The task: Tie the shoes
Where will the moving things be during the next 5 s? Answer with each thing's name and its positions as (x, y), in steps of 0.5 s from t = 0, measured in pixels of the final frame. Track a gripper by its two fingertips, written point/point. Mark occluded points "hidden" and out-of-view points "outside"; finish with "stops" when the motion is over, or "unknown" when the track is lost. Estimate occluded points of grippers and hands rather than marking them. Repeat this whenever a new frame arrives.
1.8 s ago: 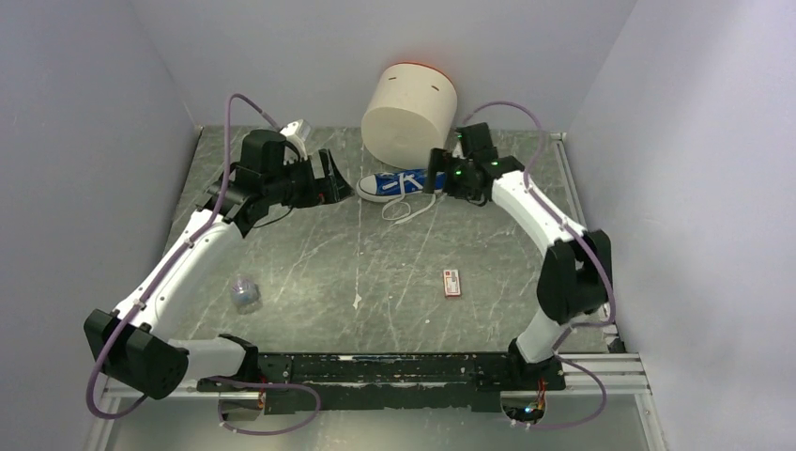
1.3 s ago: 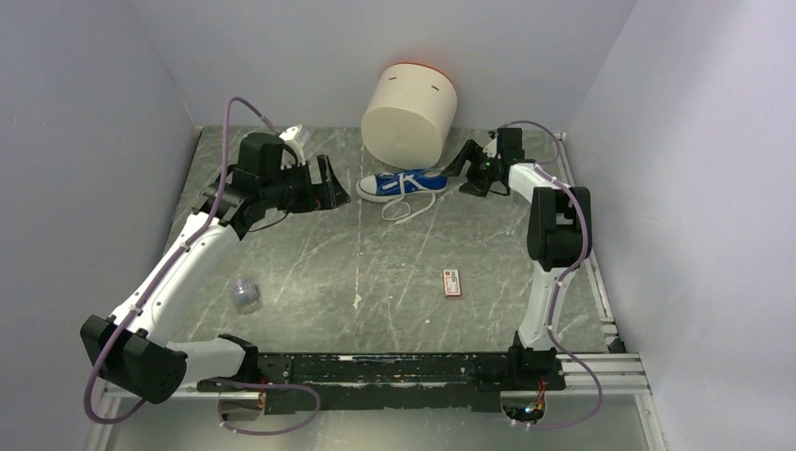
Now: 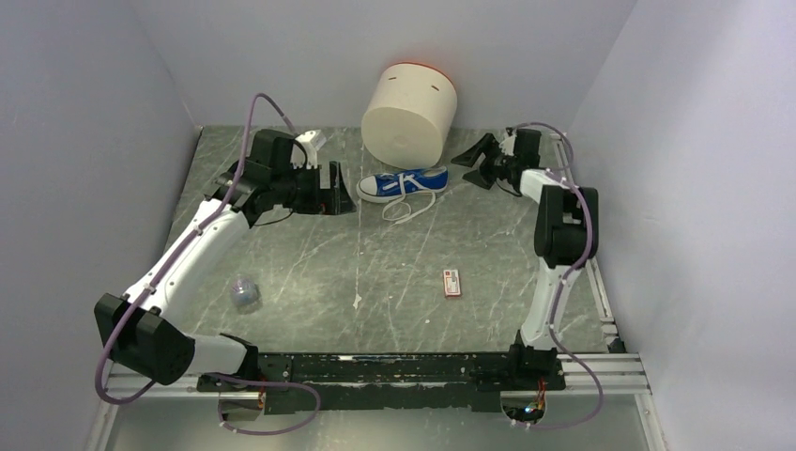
blue sneaker with white laces: (403, 186) (387, 197) (372, 207) (371, 207) (363, 227) (350, 278) (384, 259) (395, 238) (397, 219) (352, 219) (367, 240)
robot's left gripper: (325, 207)/(355, 208) (324, 209)/(354, 211) (323, 222)/(354, 221) (334, 239)/(355, 232) (331, 247)/(354, 239) (294, 229)/(324, 223) (305, 267)/(333, 259) (337, 270)/(364, 266) (348, 247)/(372, 251) (279, 189)/(316, 194) (287, 205)/(324, 206)
robot's right gripper: (453, 161)/(463, 176) (429, 179)/(434, 186) (413, 227)/(428, 234) (382, 215)/(396, 212) (398, 236)/(398, 236) (371, 285)/(371, 285) (411, 267)/(411, 267) (421, 255)/(421, 255) (421, 231)/(421, 231) (372, 236)/(372, 236) (404, 262)/(404, 262)

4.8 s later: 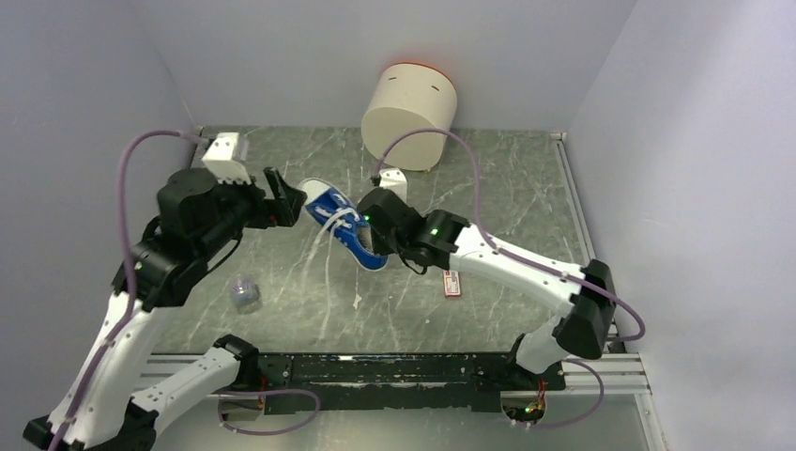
blue sneaker with white laces: (343, 223) (395, 262) stops
robot's left gripper: (268, 191)/(306, 193) (313, 235)/(345, 236) (306, 230)/(339, 232) (326, 274)/(350, 277) (319, 284)/(337, 286) (330, 270)/(331, 270) (331, 258)/(331, 258) (329, 256)/(330, 256) (328, 255)/(328, 255) stops
robot's right gripper: (378, 236)/(378, 236) (407, 275)/(415, 274) (386, 245)/(411, 238) (373, 245)/(395, 235) (352, 275)/(373, 265) (361, 297)/(369, 278) (353, 312)/(347, 285) (345, 306)/(343, 299) (350, 257)/(350, 256) (336, 301)/(341, 266) (337, 303)/(343, 282)

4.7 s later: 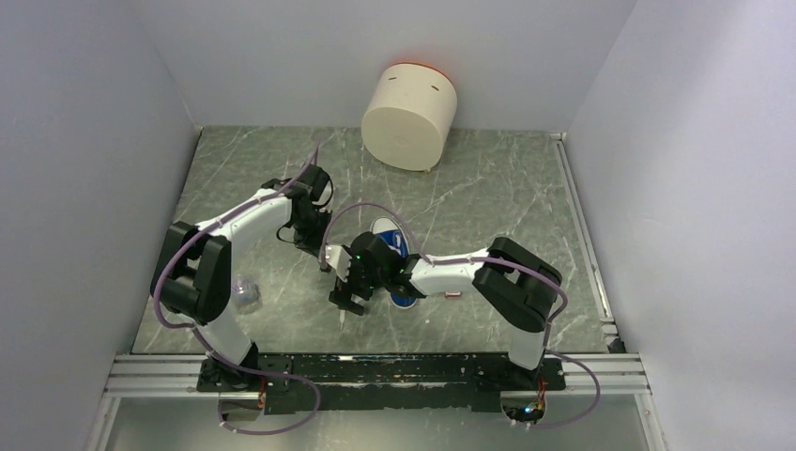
robot's left gripper: (321, 256)/(322, 256) (322, 256)/(323, 257) (323, 255)/(324, 255) (323, 255)/(324, 255) (323, 265)/(324, 265) (325, 275)/(325, 275) (323, 254)/(323, 254) (316, 259)/(317, 259) (319, 262)/(320, 262) (325, 276)/(326, 276) (322, 263)/(327, 262)
robot's right gripper: (338, 306)/(345, 276) (335, 309)/(343, 281) (341, 311)/(350, 281) (343, 302)/(343, 302) (344, 248)/(344, 248) (378, 211)/(378, 211) (346, 300)/(345, 277) (340, 305)/(335, 288) (344, 271)/(344, 271) (364, 217)/(364, 217) (358, 239)/(358, 239)

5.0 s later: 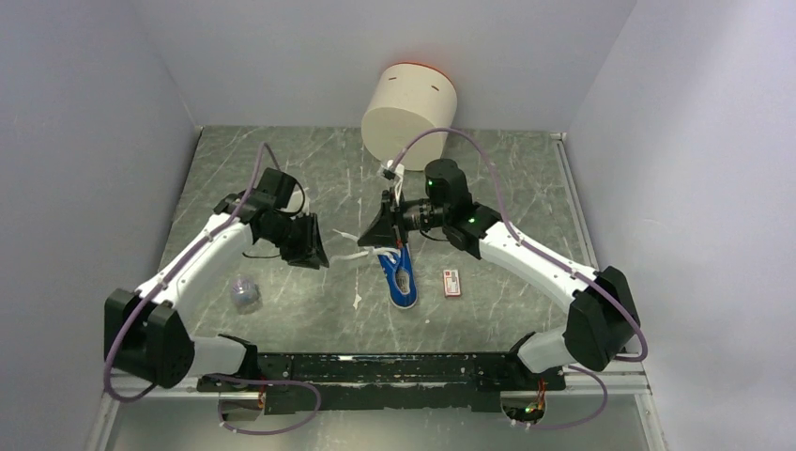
robot's left gripper: (318, 266)/(328, 263) (352, 246)/(368, 248) (377, 257)/(382, 259) (379, 265)/(380, 265) (392, 244)/(393, 245) (391, 245)/(392, 245) (393, 248)/(394, 249) (396, 242)/(397, 243) (392, 251)/(393, 252) (393, 248)/(395, 250) (400, 249)/(403, 252)
robot's right gripper: (358, 241)/(358, 241) (371, 234)/(371, 234) (374, 229)/(374, 229) (383, 233)/(383, 233) (396, 209)/(396, 209) (397, 201)/(397, 201) (398, 211)/(398, 211) (387, 212)/(387, 212) (392, 186)/(392, 186) (394, 190)/(394, 190) (392, 180)/(392, 180)

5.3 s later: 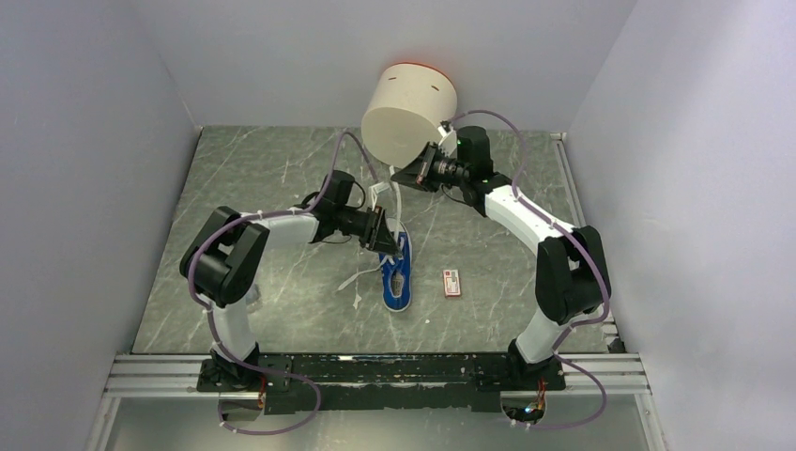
robot's right gripper: (393, 178)/(393, 178) (398, 215)/(401, 216) (408, 236)/(428, 221) (384, 256)/(396, 229) (389, 251)/(397, 235) (395, 244)/(395, 244) (391, 249)/(391, 249) (401, 244)/(413, 233) (392, 255)/(395, 250) stops

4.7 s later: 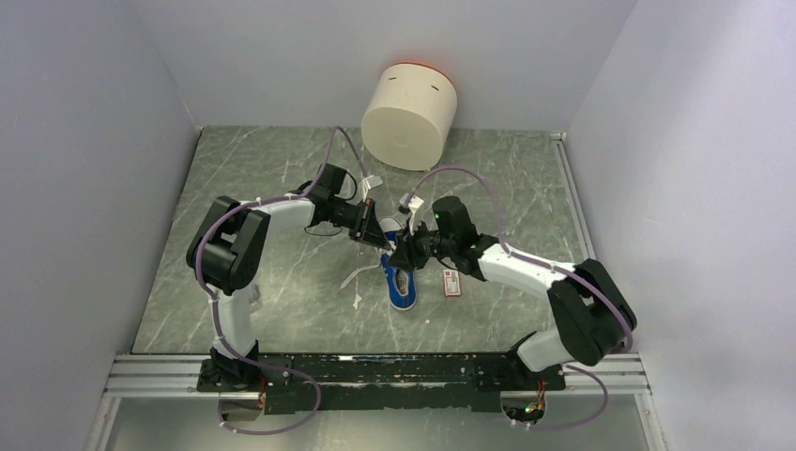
robot's left gripper: (390, 247)/(390, 247) (391, 246)/(391, 246) (391, 246)/(391, 246) (389, 247)/(390, 247) (373, 249)/(385, 251) (372, 260)/(387, 267) (379, 263)/(386, 265) stops
robot's right gripper: (386, 262)/(391, 255) (389, 252)/(396, 245) (388, 249)/(393, 243) (392, 246)/(392, 246) (400, 260)/(400, 260) (398, 252)/(399, 254) (370, 235)/(377, 243) (403, 268)/(410, 247) (392, 278)/(393, 258) (385, 280)/(386, 266) (382, 263)/(382, 263)

